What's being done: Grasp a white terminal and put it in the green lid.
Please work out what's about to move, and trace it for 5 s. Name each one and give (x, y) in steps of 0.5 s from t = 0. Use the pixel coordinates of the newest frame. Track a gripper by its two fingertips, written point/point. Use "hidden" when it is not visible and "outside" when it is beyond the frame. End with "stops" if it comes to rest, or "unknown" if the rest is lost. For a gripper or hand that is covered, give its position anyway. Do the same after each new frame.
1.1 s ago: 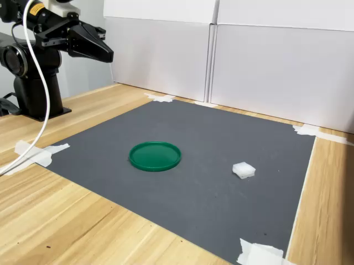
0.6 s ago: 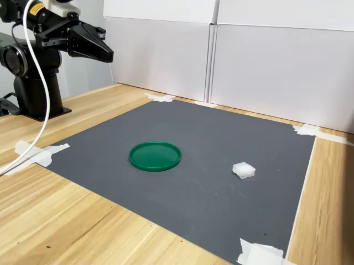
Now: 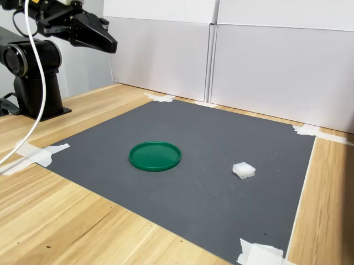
black robot gripper: (114, 49)/(116, 47) (145, 34)/(147, 32) (180, 42)/(182, 40) (205, 56)/(205, 54) (220, 72)/(217, 71) (238, 76)/(227, 75) (255, 81)/(238, 80) (253, 105)/(234, 97) (257, 132)/(233, 120) (260, 151)/(234, 136) (257, 163)/(232, 146)

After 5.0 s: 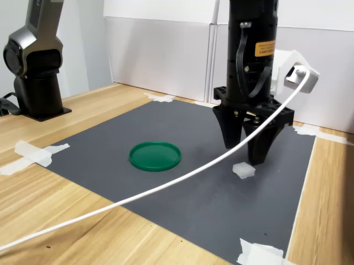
white terminal block: (244, 170) (244, 170) (243, 170) (242, 170) (224, 133) (200, 88) (169, 109) (157, 129) (150, 146) (149, 150) (148, 152)
black robot gripper: (257, 163)/(232, 146) (261, 173)/(236, 157) (256, 175)/(237, 162) (251, 176)/(237, 166) (231, 139)/(220, 131) (208, 92)/(198, 86) (175, 113)/(167, 106) (162, 134)/(155, 127) (155, 151)/(149, 143) (173, 129)/(162, 126) (191, 105)/(176, 106)

